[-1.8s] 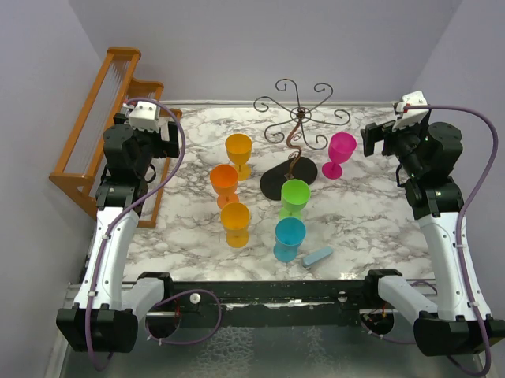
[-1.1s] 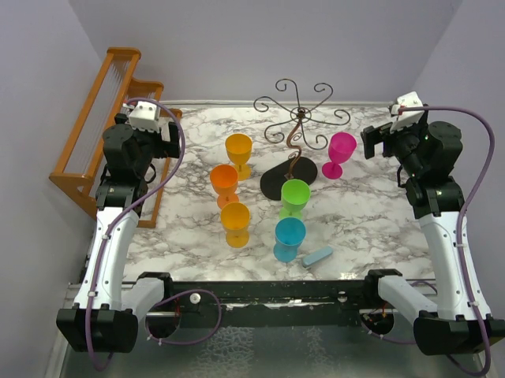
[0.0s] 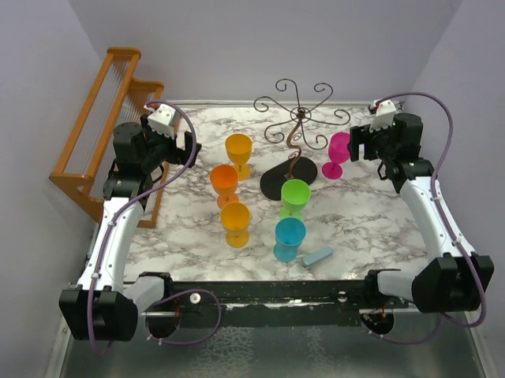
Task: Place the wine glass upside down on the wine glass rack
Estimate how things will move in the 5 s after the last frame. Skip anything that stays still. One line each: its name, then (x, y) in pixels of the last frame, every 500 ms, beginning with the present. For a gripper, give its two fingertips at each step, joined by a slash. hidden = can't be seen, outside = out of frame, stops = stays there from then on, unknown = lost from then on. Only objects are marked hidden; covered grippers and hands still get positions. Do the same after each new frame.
pink wine glass: (339, 154) (339, 154) (336, 154) (344, 149) (372, 103) (389, 51) (365, 38) (321, 50) (298, 64) (291, 71) (288, 73)
robot's left gripper: (174, 133)/(202, 145) (174, 132)/(202, 144) (174, 131)/(202, 143) (175, 131)/(202, 143) (173, 125)/(201, 137) (168, 107)/(198, 116) (178, 84)/(207, 91) (204, 72)/(228, 78) (228, 76)/(244, 78) (242, 81)/(250, 81) (249, 86)/(252, 86)
robot's right gripper: (349, 145)/(374, 139) (346, 145)/(359, 142) (347, 142)/(353, 141) (355, 140)/(356, 139) (391, 91)/(393, 90) (416, 41)/(418, 40) (396, 21)/(397, 20) (349, 28)/(350, 28) (321, 41)/(321, 40) (312, 49)/(313, 48) (306, 52)/(307, 51)

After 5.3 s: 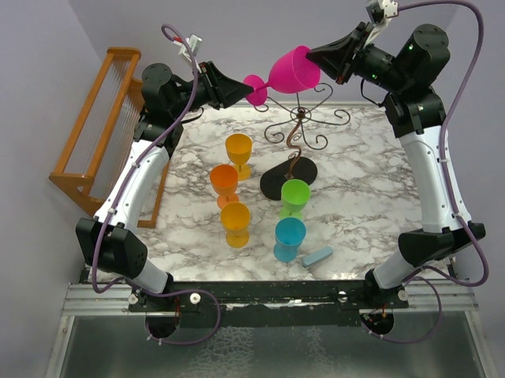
pink wine glass: (287, 74) (279, 73) (266, 72) (247, 68) (219, 57) (191, 45) (205, 59) (225, 76) (252, 99) (267, 110) (275, 118)
robot's left gripper: (248, 87)/(253, 87) (250, 88)/(251, 88) (245, 88)/(245, 88) (201, 76)/(201, 76) (173, 66)/(174, 66) (150, 47)/(151, 47) (168, 49)/(169, 49) (205, 58)/(206, 59) (241, 77)/(242, 77) (263, 85)/(263, 86) (276, 95)/(276, 96)
robot's right gripper: (307, 53)/(308, 52) (308, 53)/(309, 52) (305, 61)/(312, 53) (309, 68)/(334, 43) (313, 84)/(339, 58) (313, 110)/(336, 80) (315, 120)/(337, 90) (313, 136)/(334, 108) (318, 126)/(344, 104) (326, 120)/(355, 100) (327, 119)/(357, 99)

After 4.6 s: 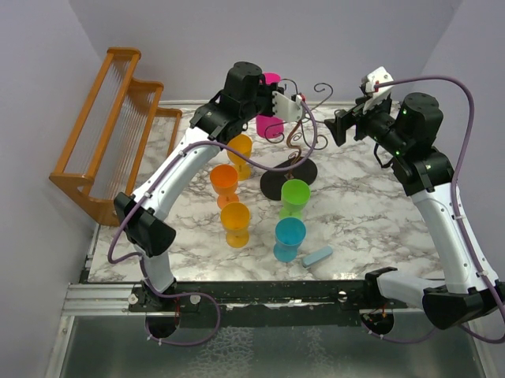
pink wine glass: (270, 113) (278, 120) (287, 113) (296, 106) (294, 103) (292, 103) (290, 109) (289, 111) (284, 112) (280, 111) (279, 109)
robot's left gripper: (266, 87)/(266, 87) (278, 95)/(278, 96) (286, 91)/(286, 92) (288, 81)/(288, 81) (284, 78)/(284, 79) (281, 80)/(281, 81) (279, 86)/(280, 87) (279, 88)/(279, 89) (277, 89)/(278, 92) (279, 90)/(281, 98) (275, 93)/(280, 110)
robot's right gripper: (326, 119)/(356, 99) (329, 118)/(359, 99) (335, 112)/(367, 96) (335, 112)/(368, 96) (336, 112)/(368, 96) (336, 112)/(369, 96) stops

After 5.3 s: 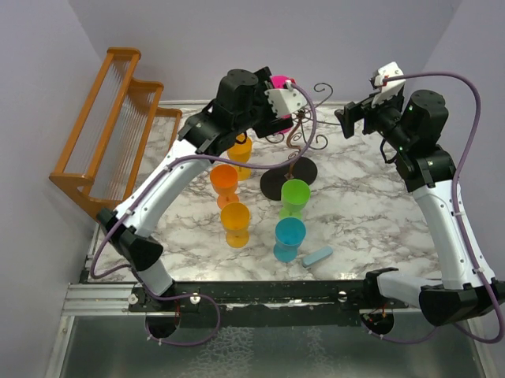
dark orange wine glass: (225, 185) (225, 185) (225, 185) (225, 185) (225, 185) (220, 182) (204, 162) (203, 131) (215, 82) (235, 75) (245, 78)
robot's left gripper: (261, 85)/(276, 116) (199, 105)/(225, 130) (191, 149)/(213, 161) (208, 163)/(219, 169) (215, 170)/(220, 173) (213, 170)/(213, 170) (188, 156)/(189, 156) (174, 113)/(175, 113) (180, 64)/(181, 64) (208, 67)/(208, 67) (220, 70)/(220, 70)
robot's right gripper: (338, 112)/(370, 95) (334, 115)/(363, 92) (332, 121)/(358, 96) (332, 129)/(358, 103) (331, 131)/(356, 105) (331, 131)/(357, 105) (330, 126)/(356, 101) (328, 122)/(353, 94) (317, 104)/(335, 76) (297, 99)/(307, 82) (281, 94)/(289, 83)

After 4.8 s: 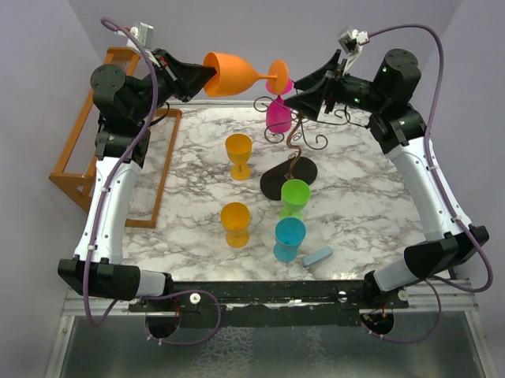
dark orange wine glass: (241, 76) (250, 81) (259, 85) (281, 74) (311, 50) (326, 42) (324, 58) (316, 74) (312, 82) (309, 94) (310, 100)
robot's left gripper: (214, 67)/(214, 68) (225, 73)/(225, 73) (229, 79)/(234, 82) (215, 85)/(232, 95) (205, 90)/(226, 102) (204, 92)/(225, 104) (203, 92)/(224, 105) (203, 92)/(224, 105) (201, 94)/(223, 107) stops
robot's right gripper: (285, 100)/(294, 84) (281, 90)/(285, 85) (289, 82)/(291, 82) (312, 68)/(313, 68) (353, 36)/(354, 35) (368, 20)/(369, 19) (345, 42)/(346, 41) (333, 48)/(334, 47) (322, 58)/(323, 57) (315, 68)/(315, 67) (313, 76)/(313, 75)

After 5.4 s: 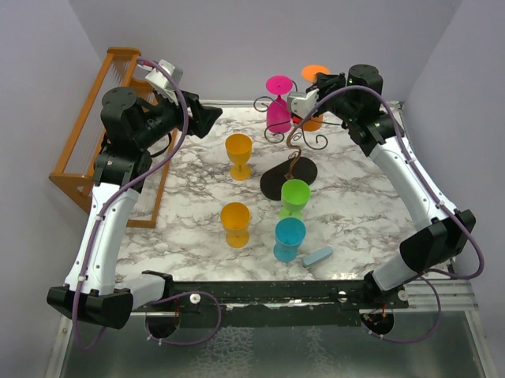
dark orange wine glass: (311, 104) (315, 107) (321, 106) (323, 102) (321, 102) (319, 108) (315, 114) stops
robot's right gripper: (316, 76)/(316, 75) (320, 81)/(320, 79) (326, 82)/(326, 80) (329, 76)/(329, 74) (326, 76)/(327, 74) (322, 82)/(322, 78) (319, 88)/(319, 81) (318, 90)/(319, 78) (317, 92)/(318, 79) (315, 94)/(316, 80) (313, 98)/(314, 84)

